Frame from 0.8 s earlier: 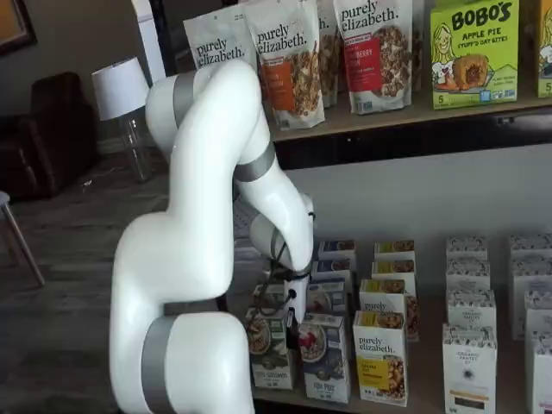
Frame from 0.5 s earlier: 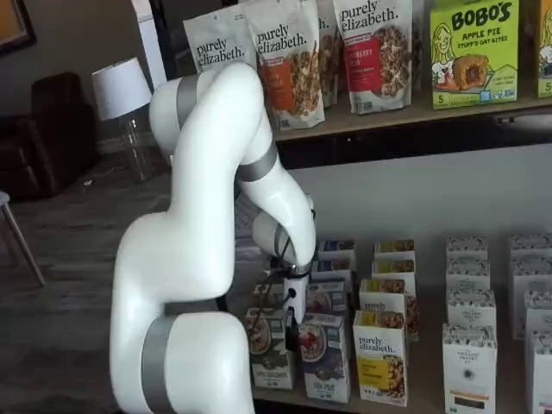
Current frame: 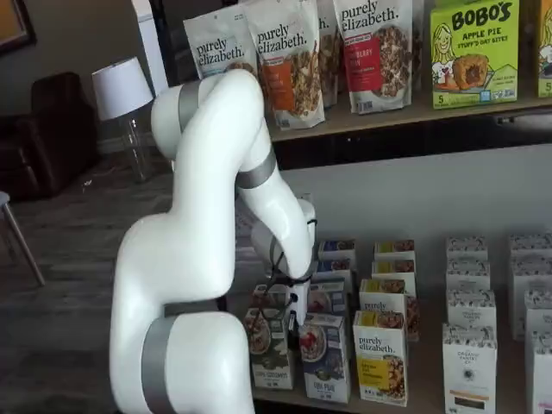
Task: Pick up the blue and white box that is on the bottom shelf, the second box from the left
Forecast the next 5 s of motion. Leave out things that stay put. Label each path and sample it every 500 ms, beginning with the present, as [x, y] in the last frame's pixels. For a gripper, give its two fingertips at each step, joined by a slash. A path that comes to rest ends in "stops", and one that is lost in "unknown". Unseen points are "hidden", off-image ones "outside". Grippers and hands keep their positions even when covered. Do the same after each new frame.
gripper: [294, 346]/[301, 317] [297, 342]/[304, 313] [302, 334]/[308, 306] [305, 330]/[311, 303] [308, 333]/[314, 306] [311, 338]/[316, 312] [314, 343]/[319, 317] [314, 344]/[319, 322] [316, 344]/[320, 324] [316, 342]/[319, 328] [315, 343]/[318, 328]

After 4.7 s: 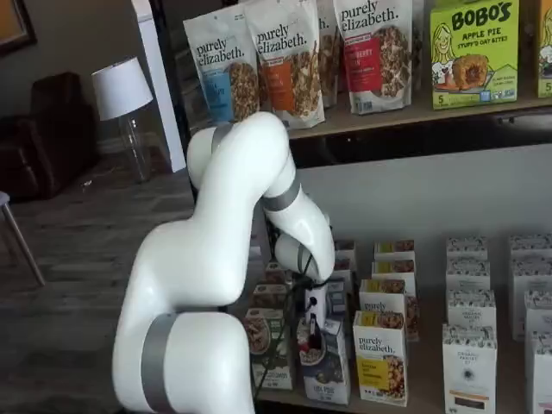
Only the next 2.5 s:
blue and white cereal box: [324, 361] [321, 364] [317, 367] [313, 370] [307, 372] [300, 361]
gripper: [316, 342]/[319, 328] [313, 343]/[316, 329] [308, 344]/[311, 330] [303, 348]/[306, 333] [296, 350]/[300, 334] [288, 341]/[292, 324]

